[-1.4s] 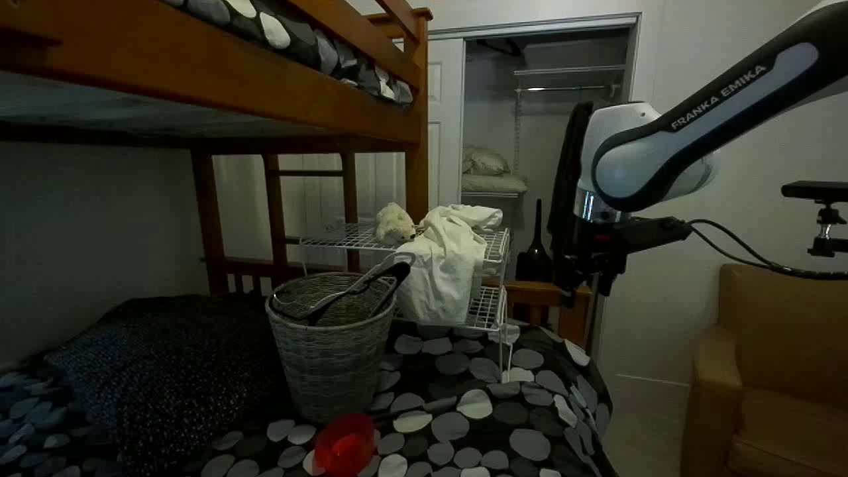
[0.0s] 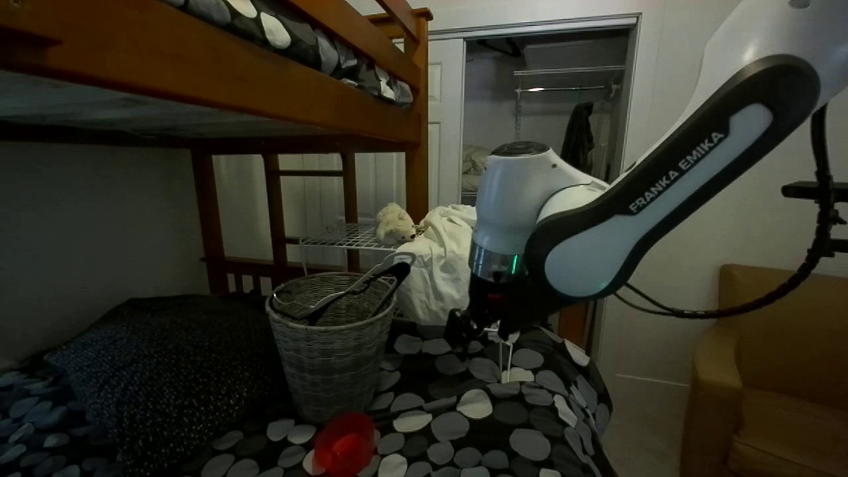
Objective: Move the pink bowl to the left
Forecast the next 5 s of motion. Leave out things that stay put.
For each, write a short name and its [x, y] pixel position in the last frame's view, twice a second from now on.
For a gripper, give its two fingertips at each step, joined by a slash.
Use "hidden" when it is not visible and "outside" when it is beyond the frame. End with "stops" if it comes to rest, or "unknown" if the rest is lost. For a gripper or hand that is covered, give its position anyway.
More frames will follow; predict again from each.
pinkish-red bowl: [344, 445] [344, 445] [344, 445] [344, 445] [344, 445] hidden [325, 441] [255, 442] [170, 454] [122, 473] hidden
gripper: [501, 337]/[463, 357] [459, 345]/[417, 364] [447, 355]/[406, 375] [420, 397]/[374, 410] [391, 428]/[347, 436] [378, 445]/[351, 448] [363, 443]/[359, 444] [301, 425]/[299, 425] [205, 448]/[202, 449] [143, 470]/[139, 471] outside

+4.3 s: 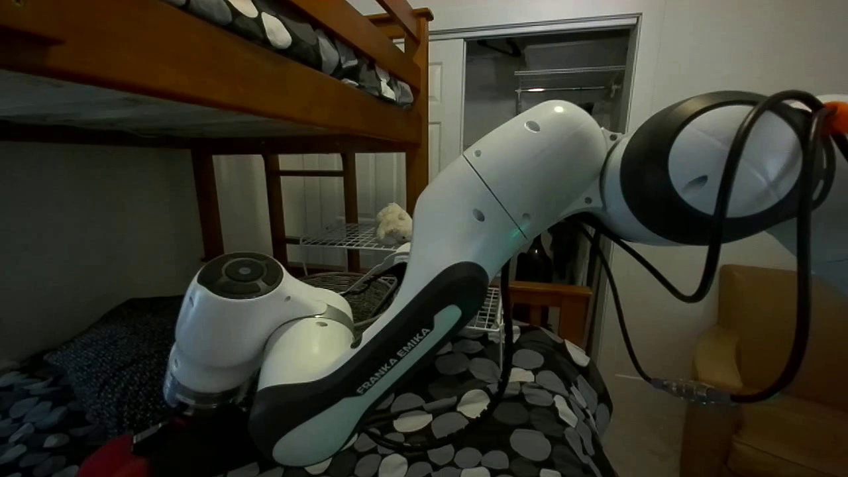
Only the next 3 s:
gripper: [186, 456]/[183, 457] outside outside outside outside outside outside

